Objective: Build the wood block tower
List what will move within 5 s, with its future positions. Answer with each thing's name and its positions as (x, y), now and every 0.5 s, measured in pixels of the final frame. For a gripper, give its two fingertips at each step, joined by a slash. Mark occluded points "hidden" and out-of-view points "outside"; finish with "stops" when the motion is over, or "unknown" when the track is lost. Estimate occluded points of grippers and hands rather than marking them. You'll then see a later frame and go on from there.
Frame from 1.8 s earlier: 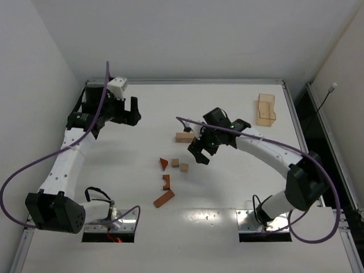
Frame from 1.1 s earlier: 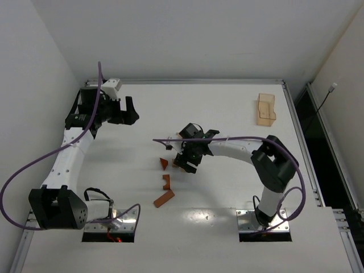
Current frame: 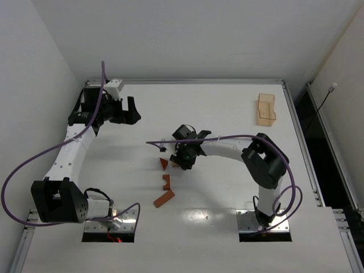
small natural wood cube: hidden (195, 145) (193, 136) stops
robot's left gripper: (124, 115)/(141, 117) (136, 121)/(150, 127) (138, 119)/(151, 125) stops
robot's right gripper: (184, 168)/(184, 165) (194, 149)/(194, 146) (194, 137)/(193, 134) (193, 135)/(193, 132) (194, 136)/(193, 133) (193, 133)/(193, 131) (192, 134)/(192, 131) (192, 135)/(192, 132) (192, 135)/(192, 132) (192, 139)/(192, 128) (196, 118)/(199, 101)

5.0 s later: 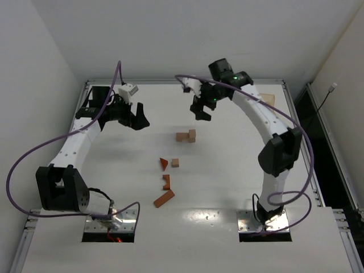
small natural wood cube: (175, 163) (175, 163) (175, 163) hidden hidden hidden (171, 157) (173, 136) (176, 135) stops
robot's left gripper: (137, 117)/(150, 124) (161, 140)/(167, 156) (172, 163)/(172, 172) (179, 159)/(178, 168) (180, 158)/(179, 167) (178, 161)/(178, 165) (176, 156)/(176, 159) (176, 135)/(176, 138) (179, 134)/(179, 137) (181, 130)/(181, 133) (182, 132)/(182, 135)
robot's right gripper: (196, 118)/(199, 100) (238, 105)/(252, 91) (248, 116)/(263, 106) (248, 117)/(263, 108) (247, 119)/(260, 110) stops

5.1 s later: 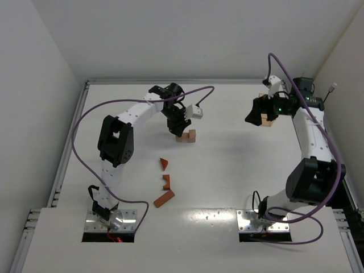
robot's left gripper: (182, 133)/(182, 136) (182, 134)/(182, 137) (182, 133)/(183, 136) (183, 134)/(183, 136) (183, 133)/(183, 136) (183, 133)/(183, 136) (183, 133)/(183, 136) (182, 133)/(183, 136) (182, 130)/(183, 138) (176, 122)/(178, 132) (147, 118)/(155, 131)
robot's right gripper: (246, 119)/(258, 112) (245, 120)/(258, 112) (245, 119)/(257, 112) (245, 120)/(257, 112) (245, 119)/(257, 112) (245, 119)/(257, 113) (245, 119)/(257, 112) (245, 119)/(257, 112) (245, 119)/(256, 112) (245, 120)/(256, 113) (222, 132)/(229, 117)

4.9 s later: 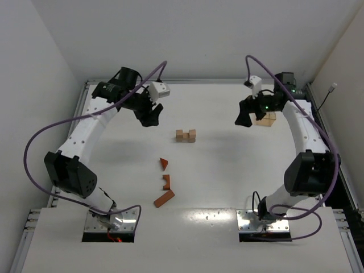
reddish-brown rectangular plank: (164, 198) (164, 198) (164, 198) (164, 198) (164, 198) (164, 198) (164, 198) (163, 198) (171, 156) (177, 131) (183, 131)
robot's left gripper: (154, 115)/(159, 124) (115, 123)/(124, 126) (100, 127)/(107, 125) (96, 123)/(103, 121) (95, 121)/(102, 119) (92, 119)/(100, 117) (90, 117)/(99, 115) (89, 117)/(99, 115) (92, 117)/(106, 118) (115, 105)/(132, 111) (128, 108)/(143, 115)
robot's right gripper: (235, 123)/(245, 112) (193, 171)/(188, 152) (165, 187)/(161, 182) (162, 196)/(157, 190) (165, 199)/(161, 193) (166, 201)/(162, 194) (168, 204)/(164, 197) (164, 200)/(162, 197) (179, 166)/(178, 162) (178, 125)/(178, 121) (185, 133)/(185, 130)

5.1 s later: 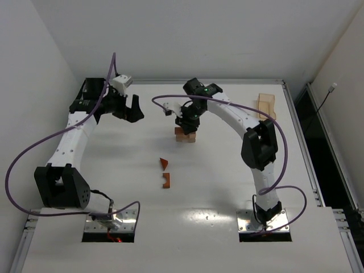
robot's right gripper: (185, 133)/(185, 129) (186, 132)/(186, 129) (186, 132)/(186, 129) (187, 132)/(187, 129) (186, 133)/(186, 130) (186, 133)/(186, 130) (185, 133)/(185, 130) (185, 134)/(185, 129) (185, 134)/(185, 124) (208, 119)/(208, 119) (205, 128)/(205, 128)

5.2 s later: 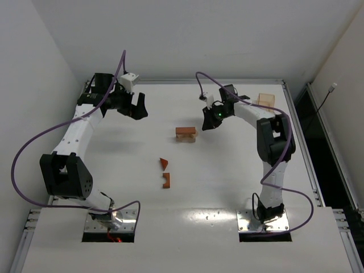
robot's left gripper: (134, 108)/(148, 115) (134, 107)/(148, 115) (134, 107)/(148, 115) (134, 107)/(148, 115) (135, 112)/(149, 120) (162, 154)/(167, 170) (169, 174)/(168, 193) (169, 166)/(170, 186) (171, 169)/(172, 188) (168, 171)/(168, 190) (166, 177)/(166, 188)
robot's right gripper: (203, 130)/(203, 130) (200, 132)/(200, 132) (197, 134)/(198, 133) (197, 135)/(198, 133) (202, 134)/(204, 132) (223, 119)/(227, 114) (229, 126)/(234, 121) (231, 126)/(236, 121) (236, 126)/(242, 121) stops

